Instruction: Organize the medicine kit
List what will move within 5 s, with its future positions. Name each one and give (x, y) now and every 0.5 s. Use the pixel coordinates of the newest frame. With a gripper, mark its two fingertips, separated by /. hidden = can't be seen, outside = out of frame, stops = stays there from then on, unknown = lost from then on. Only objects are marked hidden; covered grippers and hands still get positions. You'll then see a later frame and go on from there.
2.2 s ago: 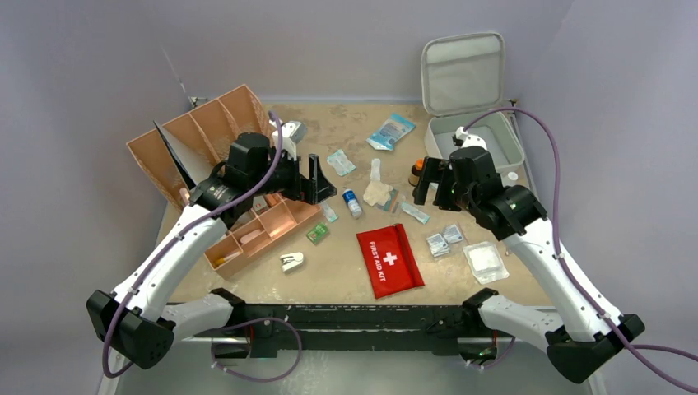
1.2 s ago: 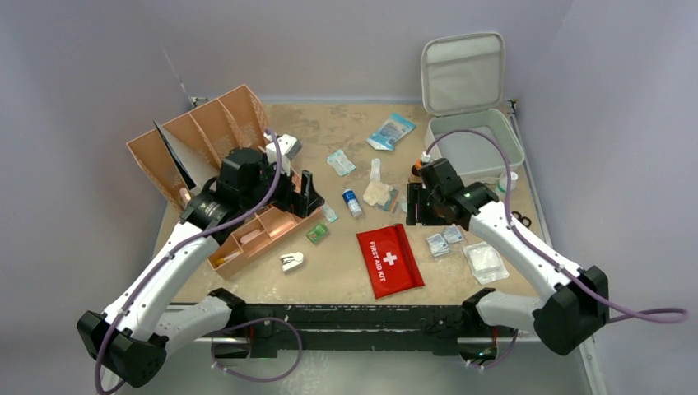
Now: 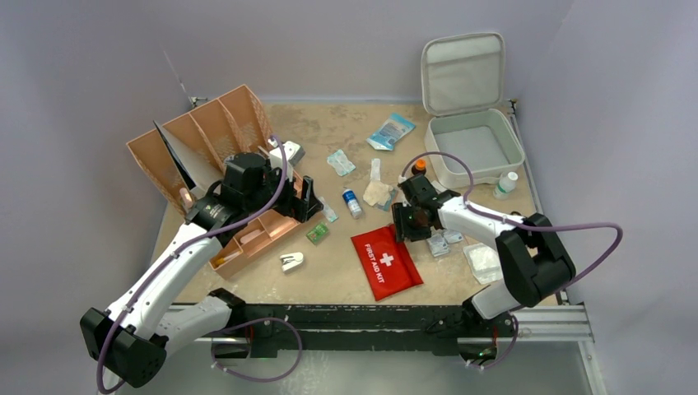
red first aid pouch: (386, 262) (386, 263) (386, 264) (387, 258) (378, 233) (365, 218) (360, 225) (356, 222) (351, 215) (347, 203) (328, 179)
robot's left gripper: (299, 192)/(322, 205) (300, 192)/(323, 205) (300, 192)/(323, 205) (302, 192)/(324, 204) (311, 193)/(330, 197) (328, 170)/(343, 177) (339, 187)/(351, 191) (349, 199)/(361, 200) (352, 202)/(356, 203) (345, 196)/(346, 196) (309, 175)/(310, 175)
robot's right gripper: (396, 241)/(410, 239) (401, 245)/(416, 243) (399, 256)/(413, 254) (409, 255)/(412, 255) (400, 221)/(400, 221) (378, 201)/(378, 201) (369, 198)/(369, 198) (365, 195)/(365, 195) (364, 192)/(364, 192) (369, 206)/(377, 187) (397, 211)/(409, 205)

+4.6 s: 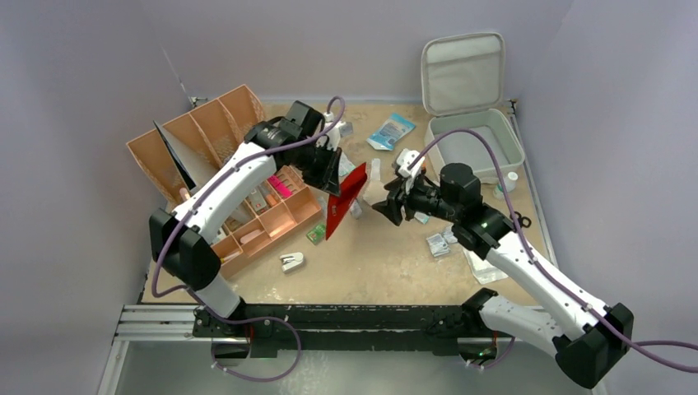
red first aid pouch: (345, 200) (325, 174) (310, 156) (310, 155) (313, 157) (315, 158) (318, 160) (319, 162) (317, 159) (317, 159) (322, 163)
light blue bandage strip: (413, 212) hidden hidden (415, 212) (418, 215) (417, 221) (413, 227) (413, 227) (413, 227) (410, 224) (398, 213)
robot's left gripper: (339, 193)/(340, 193) (307, 174)/(308, 174) (299, 168)/(301, 168) (300, 168)/(301, 169) (302, 170)/(303, 170) (304, 171)/(305, 172) (308, 174)/(309, 175) (308, 175)/(309, 175) (307, 173)/(308, 173) (306, 172)/(307, 173) (312, 175)/(313, 176)
robot's right gripper: (373, 204)/(383, 187) (398, 214)/(410, 209) (400, 222)/(410, 214) (405, 215)/(416, 208) (407, 207)/(408, 206) (412, 215)/(412, 215) (402, 211)/(402, 211) (399, 223)/(409, 219) (402, 229)/(413, 224) (407, 224)/(407, 224) (395, 206)/(395, 206)

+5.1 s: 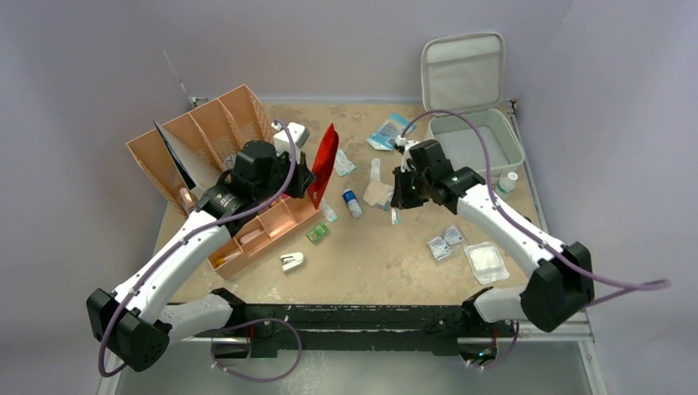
red first aid pouch: (324, 165) (341, 171) (340, 175) (342, 178) (337, 179) (331, 176) stops
light blue bandage strip: (395, 211) (363, 167) (348, 162) hidden hidden hidden hidden hidden hidden hidden hidden
robot's left gripper: (315, 176)/(316, 176) (330, 180)/(331, 180) (332, 183)/(333, 183) (332, 183)/(332, 183) (327, 184)/(328, 185) (322, 182)/(323, 182) stops
robot's right gripper: (393, 203)/(393, 203) (365, 163)/(365, 163) (350, 155)/(350, 155) (345, 165)/(349, 168) (365, 172)/(373, 173) (411, 187)/(421, 182) (438, 200)/(446, 194) (440, 200)/(447, 193) (444, 197)/(449, 192) (448, 196)/(448, 196) (442, 199)/(442, 199)

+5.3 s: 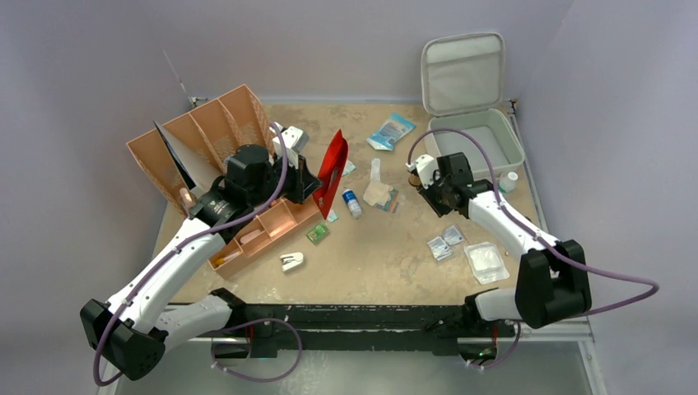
thin white packet: hidden hidden hidden hidden hidden (428, 196) (393, 186) (372, 168) (350, 161) (343, 162) hidden
robot's right gripper: (434, 207)/(439, 202) (436, 211)/(445, 204) (436, 210)/(446, 202) (440, 206)/(446, 201) (445, 205)/(445, 205) (432, 200)/(432, 200) (395, 189)/(395, 189) (373, 166)/(373, 166) (348, 164)/(348, 164) stops

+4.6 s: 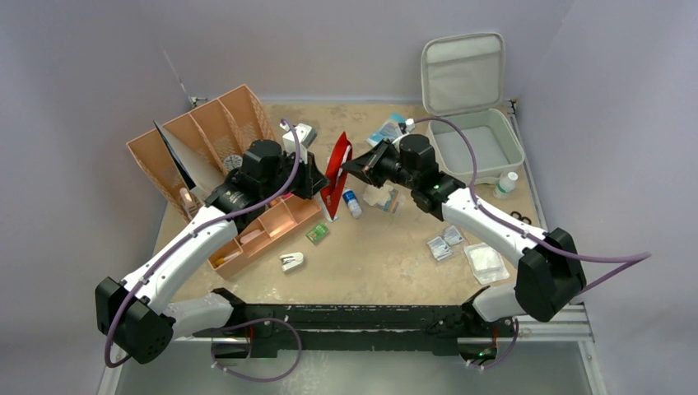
red first aid pouch: (337, 176) (335, 175) (316, 164) (297, 153) (297, 153) (297, 153) (298, 153) (298, 153) (300, 155) (308, 161) (314, 167)
light blue bandage strip: (327, 210) (327, 210) (327, 210) (327, 210) (327, 210) (327, 210) (328, 210) (336, 217) (350, 233) (343, 214) (330, 183)
robot's left gripper: (328, 180)/(329, 180) (326, 179)/(327, 180) (304, 171)/(305, 171) (292, 165)/(293, 165) (291, 164)/(292, 165) (292, 165)/(293, 165) (292, 165)/(293, 165) (292, 165)/(293, 166) (293, 167)/(294, 167) (302, 171)/(303, 172) (309, 176)/(310, 176)
robot's right gripper: (343, 166)/(343, 166) (349, 165)/(352, 168) (350, 174)/(355, 177) (333, 201)/(338, 201) (330, 204)/(336, 204) (330, 212)/(336, 211) (333, 212)/(335, 211) (344, 221)/(344, 221) (362, 238)/(362, 238) (354, 221)/(354, 221) (336, 182)/(336, 182)

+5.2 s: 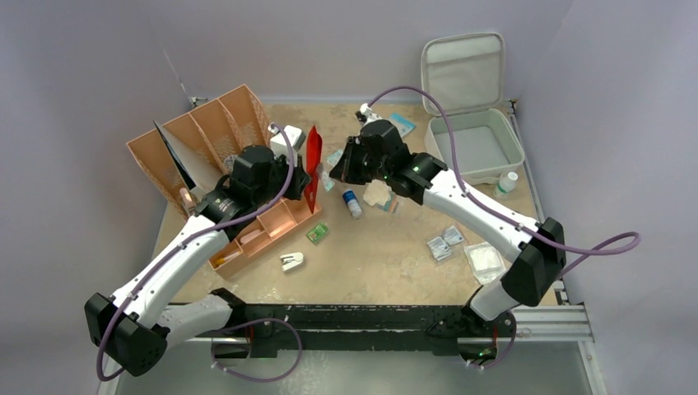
red first aid pouch: (313, 168) (318, 172) (297, 157) (276, 149) (274, 148) (278, 150) (283, 153) (303, 162) (313, 169) stops
light blue bandage strip: (326, 177) (348, 231) (348, 231) (348, 231) (348, 231) (349, 230) (348, 226) (330, 191) (324, 171) (322, 176) hidden
robot's left gripper: (310, 177)/(311, 177) (312, 179)/(313, 180) (293, 169)/(294, 169) (275, 165)/(276, 166) (272, 164)/(273, 165) (272, 165)/(274, 165) (281, 167)/(282, 168) (298, 174)/(299, 175) (308, 180)/(309, 180) stops
robot's right gripper: (331, 174)/(331, 174) (337, 181)/(339, 181) (348, 213)/(355, 209) (347, 235)/(350, 227) (347, 237)/(349, 226) (345, 231)/(345, 231) (348, 229)/(348, 229) (330, 189)/(330, 189) (322, 168)/(322, 168) (319, 162)/(321, 165) (331, 163)/(336, 169)

